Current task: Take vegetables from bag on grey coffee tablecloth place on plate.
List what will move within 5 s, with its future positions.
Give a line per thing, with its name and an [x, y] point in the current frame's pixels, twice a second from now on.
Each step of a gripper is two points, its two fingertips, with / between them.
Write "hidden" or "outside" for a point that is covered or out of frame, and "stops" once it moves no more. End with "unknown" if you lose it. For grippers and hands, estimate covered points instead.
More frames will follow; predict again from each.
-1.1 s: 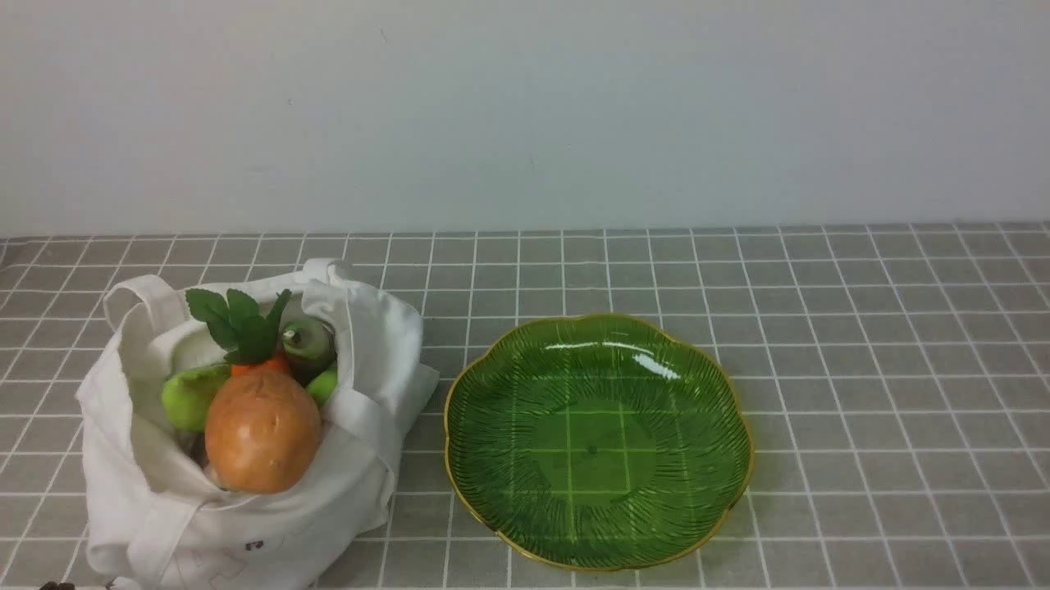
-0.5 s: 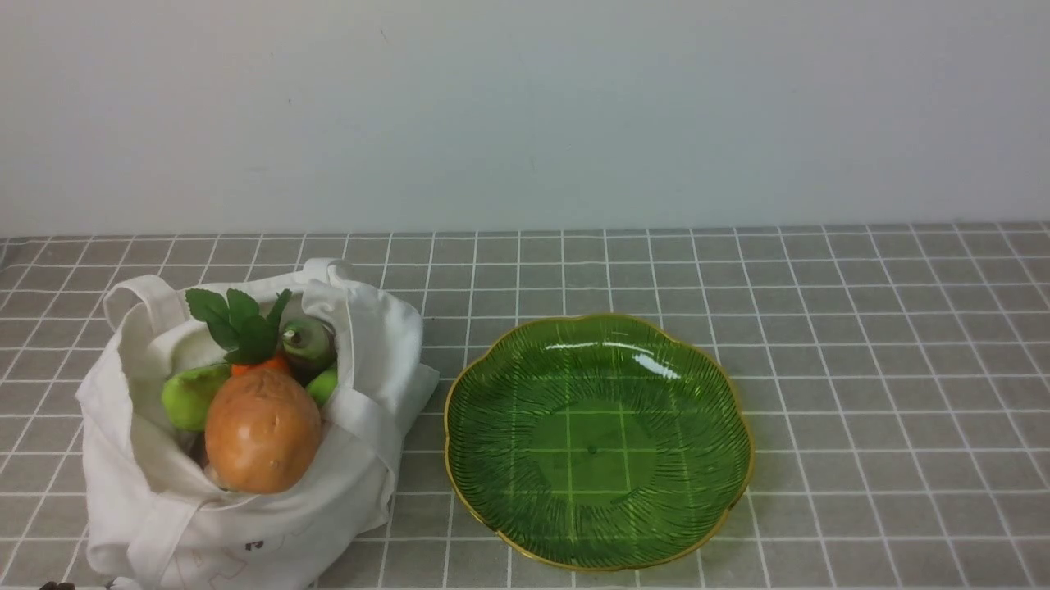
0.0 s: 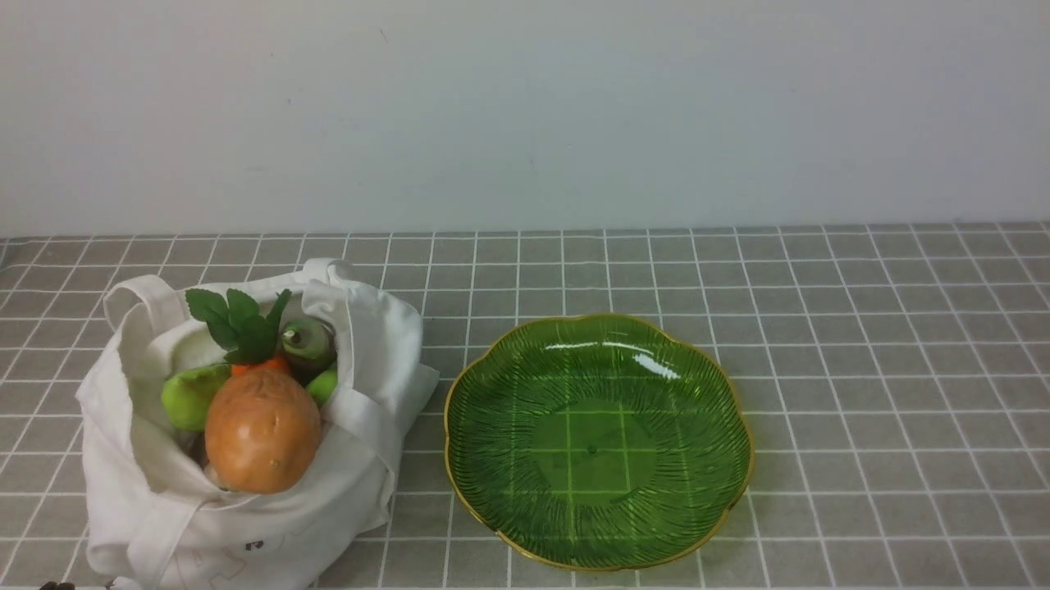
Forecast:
brown potato: [262, 429] [262, 429] [262, 429] [262, 429] [262, 429] [262, 429] [262, 429] [260, 431] [260, 430] [346, 428] [516, 437]
robot's left gripper: outside outside [57, 543]/[57, 543] outside [33, 349]/[33, 349] [179, 335]/[180, 335] [190, 373]/[276, 357] [201, 387]/[301, 360] [221, 420]/[299, 398] [243, 375]/[322, 349] [540, 369]/[613, 386]

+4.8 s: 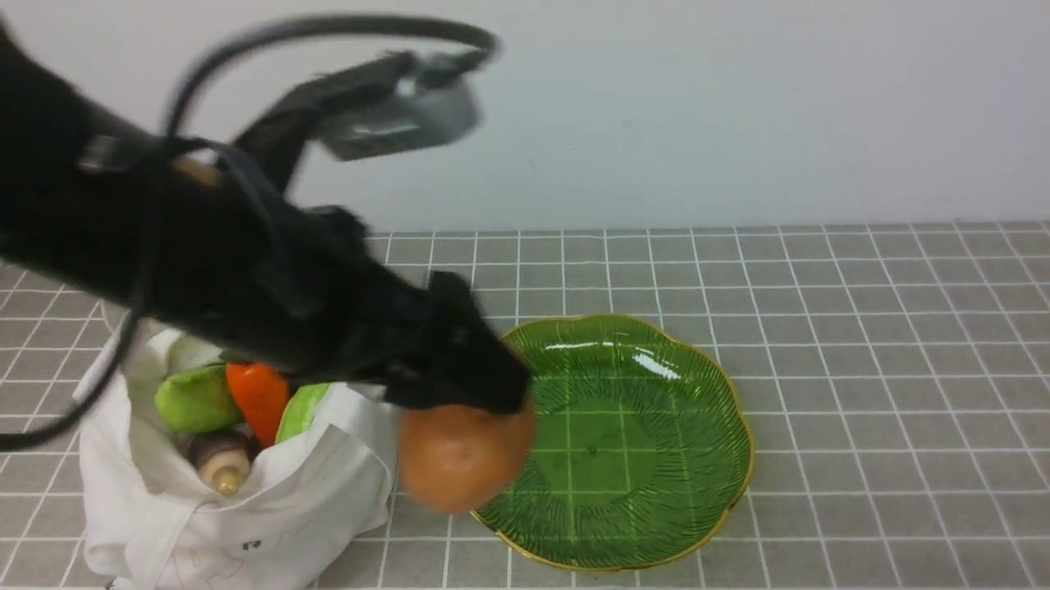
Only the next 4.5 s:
brown potato: [466, 436] [592, 438] [639, 455] [660, 465] [652, 466] [638, 464] [625, 462] stops
robot's left gripper: [422, 377]/[498, 387] [568, 399]/[633, 411] [580, 385]/[656, 397] [446, 203]/[447, 203] [75, 143]/[76, 143] [50, 447]/[50, 447] [34, 449]/[35, 450] [22, 579]/[22, 579] outside outside

